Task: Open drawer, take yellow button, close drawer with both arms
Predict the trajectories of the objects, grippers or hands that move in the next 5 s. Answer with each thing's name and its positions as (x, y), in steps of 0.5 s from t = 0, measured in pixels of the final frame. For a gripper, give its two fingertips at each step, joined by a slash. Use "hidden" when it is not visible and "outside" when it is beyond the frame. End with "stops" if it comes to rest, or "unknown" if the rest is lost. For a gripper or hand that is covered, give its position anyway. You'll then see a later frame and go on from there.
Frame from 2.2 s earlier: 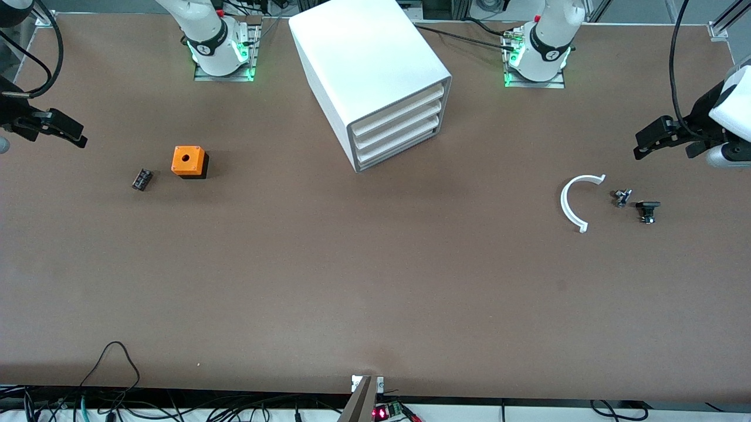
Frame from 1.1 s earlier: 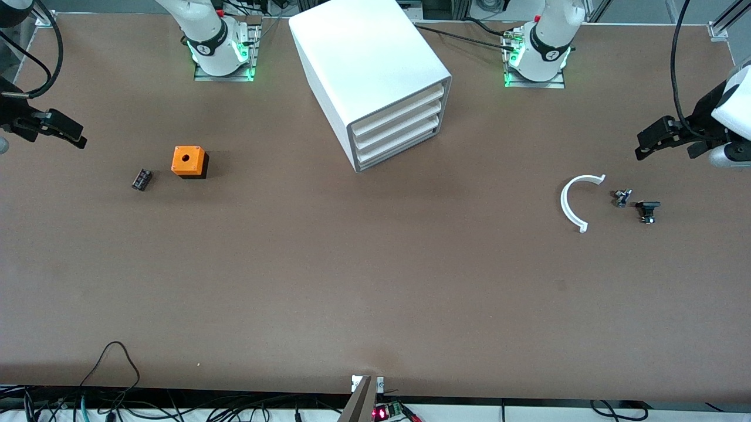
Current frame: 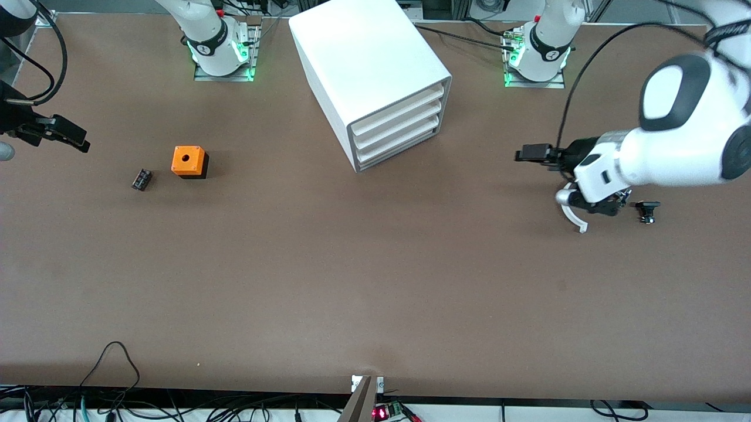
white drawer: (381, 70) (381, 70) (381, 70) (381, 70) (386, 80) (409, 126) (414, 137) stops
robot's left gripper: (516, 156)/(547, 165) (454, 131)/(475, 140) (425, 109)/(443, 121) (407, 98)/(422, 107) (407, 104)/(411, 107) (440, 156)/(443, 158) (458, 182)/(473, 189) (554, 189)/(584, 204) (641, 150)/(690, 153) (651, 148)/(701, 147) (658, 148)/(708, 146)
robot's right gripper: (39, 144)/(84, 150) (40, 145)/(85, 151) (47, 152)/(92, 157) (80, 165)/(124, 166) (120, 173)/(161, 170) (146, 173)/(187, 166) (220, 180)/(259, 161) (337, 177)/(363, 145) (389, 172)/(397, 135) (400, 173)/(401, 137) (406, 169)/(406, 134)

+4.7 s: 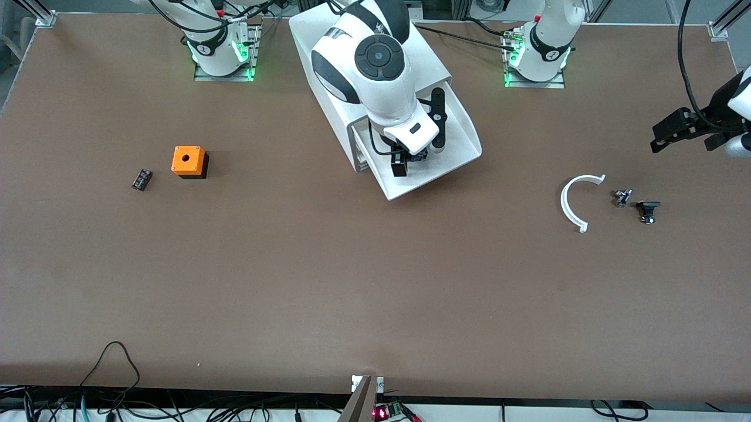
white drawer: (414, 137) (414, 137) (414, 137) (414, 137) (414, 137) (414, 137) (414, 137) (406, 120) (393, 94) (381, 70) (381, 70)
yellow button with black body: (410, 154) (410, 154) (409, 154) (405, 155) (402, 156) (333, 183) (211, 230) (175, 236) (180, 224) (184, 212) (184, 212)
robot's left gripper: (655, 148)/(705, 146) (658, 148)/(708, 146) (658, 148)/(707, 146) (654, 148)/(704, 146) (613, 171)/(659, 166) (526, 206)/(562, 195) (461, 214)/(490, 197) (432, 188)/(462, 174) (405, 141)/(438, 134) (396, 125)/(428, 120) (429, 166)/(460, 155)
robot's right gripper: (402, 171)/(403, 136) (408, 168)/(406, 135) (408, 166)/(406, 141) (409, 160)/(408, 146) (413, 159)/(411, 145) (347, 195)/(351, 178) (199, 245)/(214, 232) (165, 232)/(180, 226) (173, 221)/(187, 218) stops

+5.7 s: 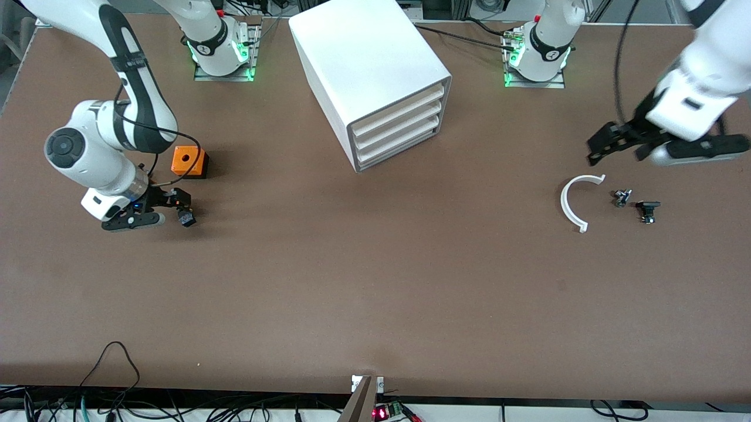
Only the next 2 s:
robot's left gripper: (591, 162)/(635, 157) (619, 147)/(665, 143) (624, 147)/(670, 143) stops
robot's right gripper: (151, 215)/(184, 210) (126, 198)/(164, 199) (69, 183)/(111, 188) (18, 161)/(61, 168) (5, 146)/(53, 154)

